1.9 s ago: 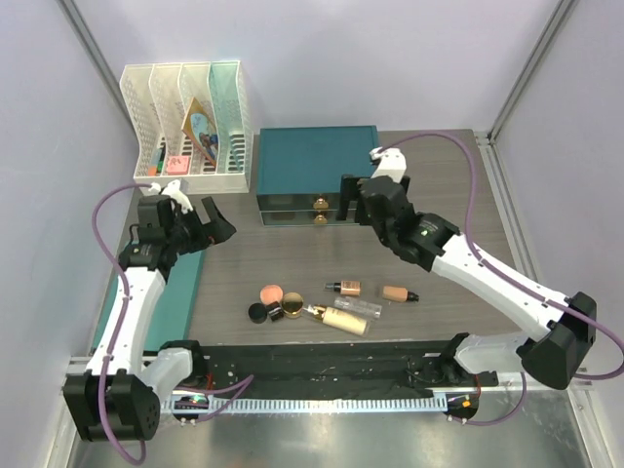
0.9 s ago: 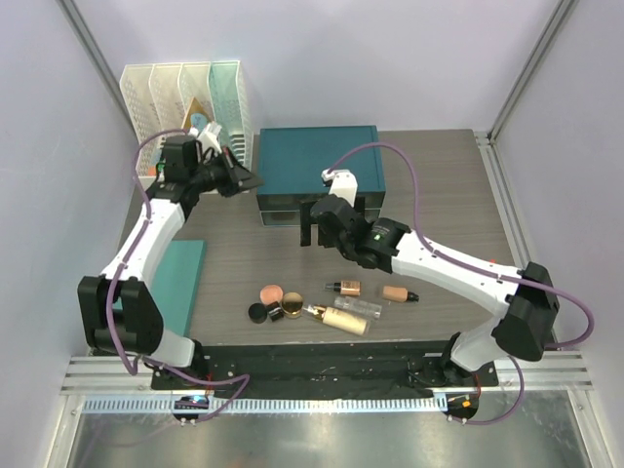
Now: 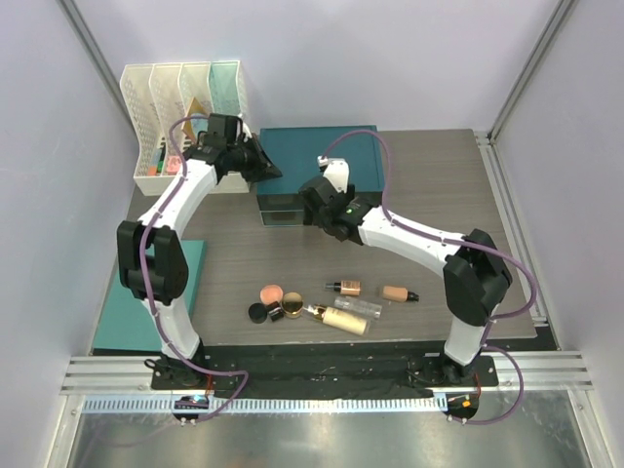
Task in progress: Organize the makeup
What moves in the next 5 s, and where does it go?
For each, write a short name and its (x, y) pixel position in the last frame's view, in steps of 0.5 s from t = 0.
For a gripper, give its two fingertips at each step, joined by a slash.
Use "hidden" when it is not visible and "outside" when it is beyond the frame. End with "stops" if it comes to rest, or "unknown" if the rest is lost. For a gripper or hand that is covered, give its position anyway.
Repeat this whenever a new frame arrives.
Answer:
clear drawer with gold knob: (320, 188) (320, 188) (320, 188) (320, 188) (320, 188) (321, 191) (325, 201) (328, 213) (328, 220) stops
robot's left gripper: (281, 173)/(281, 173) (281, 180)/(281, 180) (283, 182)/(283, 181) (285, 183)/(285, 182) (287, 183)/(287, 183) (287, 184)/(287, 184) (289, 186)/(289, 186) (291, 187)/(291, 187) (291, 187)/(291, 187) (290, 187)/(290, 187) (283, 191)/(283, 191)
robot's right gripper: (312, 213)/(337, 213) (312, 211)/(331, 212) (324, 207)/(325, 207) (310, 209)/(332, 209) (315, 206)/(332, 206) (316, 206)/(330, 206) (321, 220)/(335, 220) (323, 239)/(337, 238) (323, 250)/(337, 248) (319, 283)/(344, 273) (322, 311)/(343, 296)

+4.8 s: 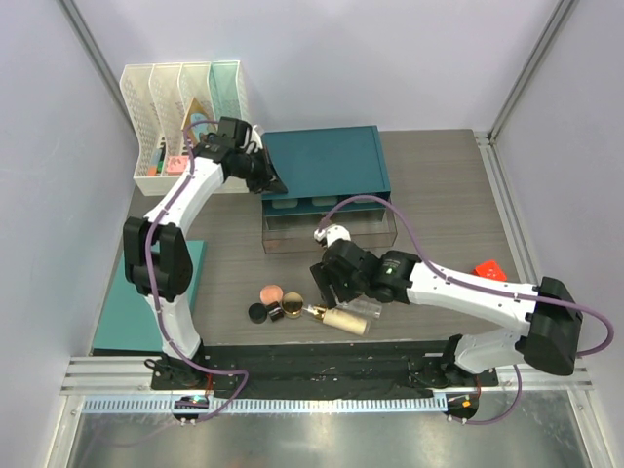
cream bottle with gold pump: (338, 319) (338, 323) (335, 327) (328, 313) (314, 264) (306, 228) (305, 229) (306, 234) stops
robot's left gripper: (286, 190)/(286, 190) (279, 193)/(279, 192) (274, 197)/(275, 196) stops
robot's right gripper: (324, 297)/(347, 284) (318, 329)/(335, 311) (322, 326)/(331, 315) (316, 314)/(327, 302) (298, 235)/(311, 222) (306, 212)/(315, 198) (298, 231)/(308, 210) (291, 218)/(309, 193) (331, 266)/(355, 244) (344, 308)/(367, 291) (349, 319)/(367, 307)

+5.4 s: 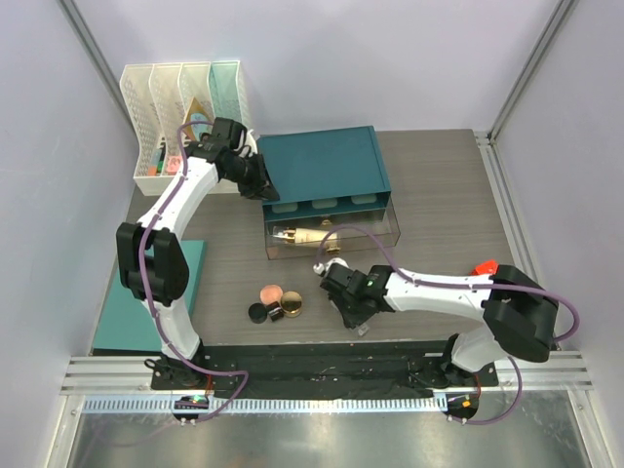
clear plastic bottle: (351, 315) (343, 300) hidden hidden hidden (346, 225) stops
small labelled foundation bottle: hidden hidden (343, 291) (343, 289) (343, 287) (343, 286) (343, 286) hidden (341, 296) (342, 309) (336, 318)
robot's right gripper: (352, 322)/(355, 319) (344, 308)/(354, 298) (348, 232)/(361, 223) (347, 222)/(361, 208) (343, 220)/(365, 203) (351, 276)/(368, 259) (342, 302)/(357, 287) (334, 292)/(349, 279) (330, 300)/(342, 288) (332, 312)/(349, 296) (334, 322)/(342, 313)

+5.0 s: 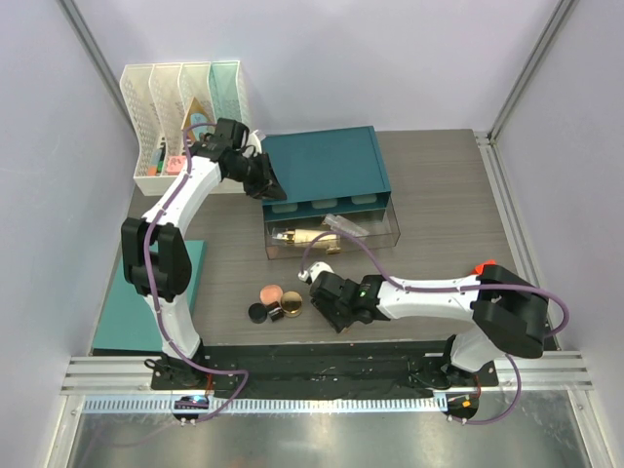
small labelled foundation bottle: (336, 318) hidden hidden hidden hidden (307, 217) stops
robot's right gripper: (334, 322)/(342, 313) (326, 309)/(335, 300) (313, 227)/(323, 217) (316, 223)/(325, 213) (315, 224)/(338, 206) (358, 253)/(387, 245) (377, 280)/(411, 290) (385, 282)/(408, 307) (382, 283)/(395, 310) (389, 285)/(397, 309) (388, 287)/(389, 289)

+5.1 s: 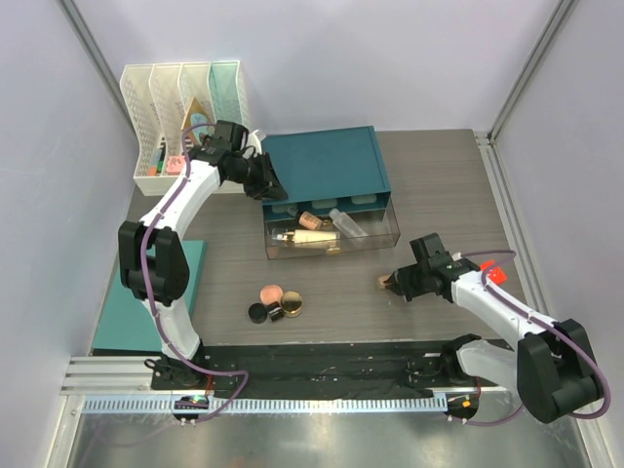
tan foundation tube with black cap: (395, 283) (393, 280) (393, 276) (394, 274) (393, 273) (390, 267) (398, 264) (406, 230) (394, 194) (372, 208) (370, 215)
robot's right gripper: (387, 287)/(388, 287) (384, 281)/(389, 292) (384, 275)/(397, 301) (391, 262)/(404, 288) (385, 256)/(397, 282) (386, 262)/(391, 272) (393, 275)/(399, 284) (411, 209)/(419, 217) (393, 189)/(403, 194) (367, 207)/(377, 211) (360, 207)/(377, 215)

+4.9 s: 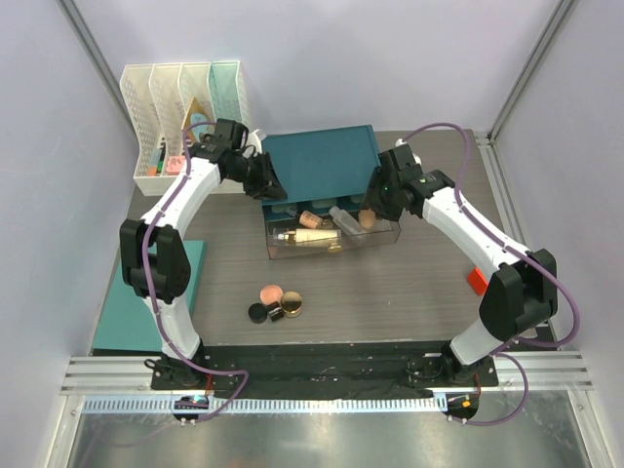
clear drawer with gold knob: (331, 226) (331, 226) (331, 226) (331, 224) (329, 215) (326, 195) stops
cream bottle with gold pump: (309, 237) (309, 237) (309, 237) (308, 235) (307, 225) (305, 204) stops
robot's left gripper: (282, 198)/(286, 196) (282, 198)/(286, 196) (279, 198)/(283, 197) (274, 198)/(275, 198) stops
robot's right gripper: (361, 208)/(376, 215) (362, 209)/(362, 209) (335, 247)/(335, 247) (343, 257)/(343, 257) (341, 240)/(341, 240) (332, 213)/(332, 213) (323, 214)/(326, 213) (337, 230)/(359, 240) (332, 243)/(340, 261) (324, 229)/(326, 246) (320, 222)/(323, 240)

